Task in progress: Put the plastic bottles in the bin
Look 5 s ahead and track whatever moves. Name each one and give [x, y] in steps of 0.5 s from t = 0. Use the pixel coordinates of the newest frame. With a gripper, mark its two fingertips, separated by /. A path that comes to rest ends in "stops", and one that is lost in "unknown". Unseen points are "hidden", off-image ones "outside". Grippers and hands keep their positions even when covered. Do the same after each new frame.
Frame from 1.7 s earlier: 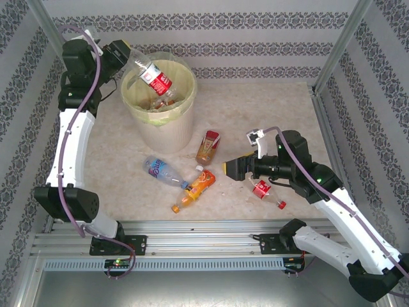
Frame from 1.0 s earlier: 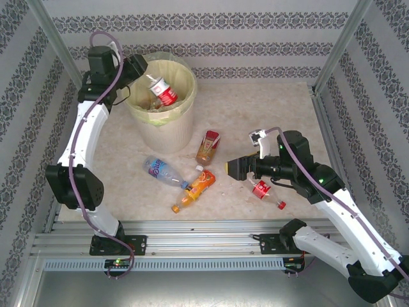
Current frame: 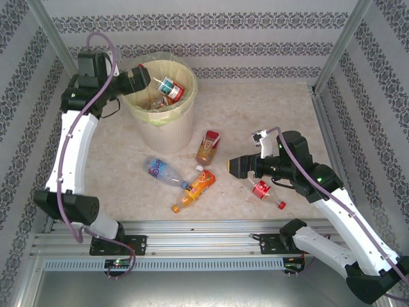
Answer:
brown tea bottle with red label: [208, 149] [208, 149] [208, 149] [208, 149] [208, 149] [208, 149] [215, 141] [223, 121] [211, 91] [182, 82] [167, 90]
robot's left gripper: [122, 82]/[145, 76] [145, 133]/[168, 135] [187, 148]/[209, 158] [201, 146]/[221, 155] [199, 146]/[218, 154] [198, 148]/[215, 154] [203, 148]/[216, 152] [216, 128]/[229, 132] [207, 94]/[222, 98] [167, 79]/[182, 74] [148, 91]/[160, 81]
robot's right gripper: [228, 164]/[244, 161] [228, 164]/[245, 161] [234, 165]/[253, 163] [238, 167]/[257, 166] [237, 166]/[256, 166] [236, 166]/[255, 166] [237, 166]/[256, 165] [239, 164]/[258, 163] stops

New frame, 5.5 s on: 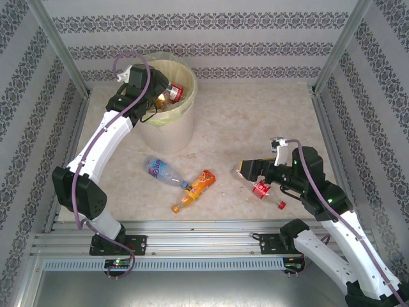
orange bottle: [195, 190] [195, 190] [195, 190] [195, 190] [195, 190] [195, 190] [195, 190] [198, 188] [203, 160] [208, 115] [180, 70]
robot's left gripper: [145, 94]/[159, 79] [134, 90]/[152, 71] [124, 79]/[148, 65] [146, 114]/[171, 120] [173, 160]/[192, 173] [188, 173]/[204, 185] [193, 178]/[207, 189] [196, 183]/[207, 191] [213, 166]/[224, 171] [212, 109]/[224, 109] [173, 60]/[181, 52]
robot's right gripper: [240, 163]/[257, 162] [240, 163]/[257, 162] [238, 163]/[255, 162] [237, 166]/[253, 165] [237, 168]/[254, 167] [236, 175]/[251, 173] [236, 176]/[252, 174] [238, 175]/[254, 173] [238, 172]/[255, 170] [245, 156]/[262, 154] [248, 150]/[265, 148]

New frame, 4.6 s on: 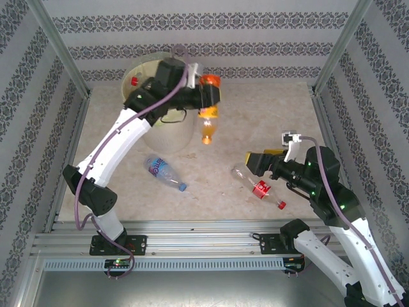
orange bottle: [209, 106] [173, 61] [158, 52] [159, 60] [162, 65] [164, 68] stops
robot's left gripper: [207, 98]/[219, 96] [166, 55]/[174, 46] [145, 46]/[151, 35] [146, 57]/[154, 45] [151, 63]/[161, 52] [145, 65]/[160, 52] [126, 62]/[150, 50] [115, 128]/[140, 119] [122, 172]/[144, 160] [135, 181]/[152, 167] [147, 179]/[161, 164]
robot's right gripper: [246, 154]/[263, 152] [247, 149]/[265, 148] [248, 150]/[265, 148] [248, 150]/[265, 149] [247, 151]/[265, 149] [247, 153]/[264, 151] [246, 154]/[264, 153] [243, 160]/[261, 160] [240, 164]/[258, 164] [237, 166]/[254, 166] [235, 167]/[253, 167]

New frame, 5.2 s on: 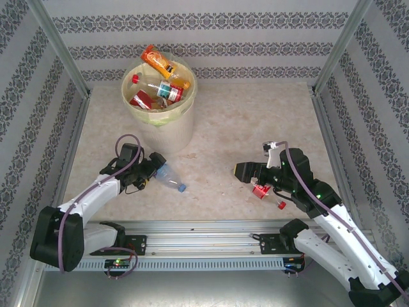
water bottle with blue label: [164, 173] [164, 173] [164, 171] [158, 159] [150, 128] [142, 98] [143, 76] [150, 78] [158, 83] [165, 88] [169, 91]
robot's left gripper: [149, 178]/[163, 163] [154, 177]/[165, 164] [156, 173]/[164, 165] [150, 160]/[158, 152] [135, 135]/[146, 128] [128, 102]/[140, 93] [129, 76]/[140, 67] [136, 75]/[147, 66] [140, 84]/[152, 72] [133, 78]/[150, 64] [129, 100]/[151, 92]
robot's right gripper: [235, 167]/[252, 167] [235, 167]/[252, 167] [234, 168]/[252, 168] [235, 167]/[253, 167] [236, 167]/[253, 167] [237, 168]/[254, 168] [238, 169]/[255, 169] [237, 170]/[255, 170] [238, 170]/[256, 171] [241, 175]/[262, 176] [244, 175]/[266, 176]

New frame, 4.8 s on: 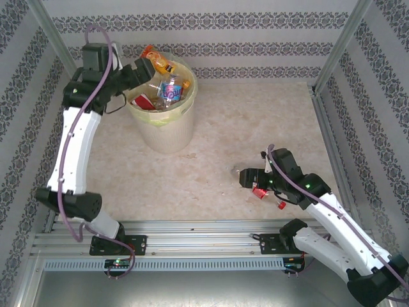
clear cola bottle with red label: [257, 185] [257, 185] [257, 185] [258, 185] [248, 179] [239, 172] [231, 167] [229, 166] [224, 162] [194, 135] [151, 90]
robot's left gripper: [127, 80]/[149, 69] [150, 130]/[171, 129] [177, 160]/[195, 166] [190, 170]/[208, 176] [193, 174]/[211, 179] [202, 175]/[219, 178] [220, 176]/[233, 179] [226, 176]/[235, 177] [223, 171]/[231, 172] [199, 147]/[210, 147] [155, 103]/[168, 98]
robot's right gripper: [243, 177]/[264, 178] [243, 175]/[265, 175] [238, 180]/[259, 176] [235, 177]/[253, 172] [235, 170]/[247, 167] [230, 154]/[241, 154] [223, 146]/[233, 149] [220, 147]/[229, 150] [220, 145]/[235, 149] [229, 152]/[243, 152] [229, 154]/[243, 154]

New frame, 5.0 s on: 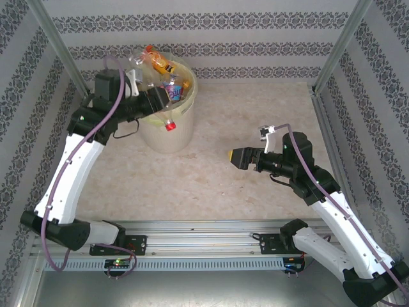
clear bottle with red, white and teal label: [160, 89] [160, 89] [160, 89] [159, 90] [158, 90] [158, 90] [158, 90] [159, 90] [161, 86] [163, 83] [164, 80]
brown tea bottle with red label: hidden [150, 106] [150, 106] [149, 106] [148, 107] [148, 107] [148, 107] [149, 106] [150, 102] [152, 98] [153, 95]
orange bottle: [165, 67] [165, 67] [166, 67] [164, 68] [164, 68] [164, 68] [164, 68] [164, 68] [166, 64] [168, 61] [170, 58]
water bottle with blue label: [169, 91] [169, 91] [171, 91] [169, 92] [168, 93] [168, 93] [168, 93] [168, 92] [170, 88] [172, 85] [174, 82]
clear cola bottle with red label: [151, 90] [144, 78] [146, 79] [144, 81] [143, 83] [142, 85] [142, 85] [142, 84] [144, 80] [147, 76] [148, 72]
cream bin with liner: [161, 102] [161, 102] [161, 102] [160, 104] [159, 104] [159, 104] [159, 104] [160, 104] [161, 100] [163, 96] [165, 93]
robot's left gripper: [154, 103]/[167, 97] [143, 91]/[155, 83] [145, 92]/[157, 83] [143, 94]/[159, 83] [126, 89]/[148, 77] [114, 102]/[138, 92] [129, 133]/[149, 122] [143, 121]/[160, 111] [147, 117]/[164, 107] [149, 106]/[166, 97] [146, 113]/[163, 109]
robot's right gripper: [229, 154]/[243, 154] [230, 157]/[245, 157] [230, 157]/[246, 157] [231, 158]/[246, 158] [232, 157]/[247, 158] [233, 158]/[249, 158] stops

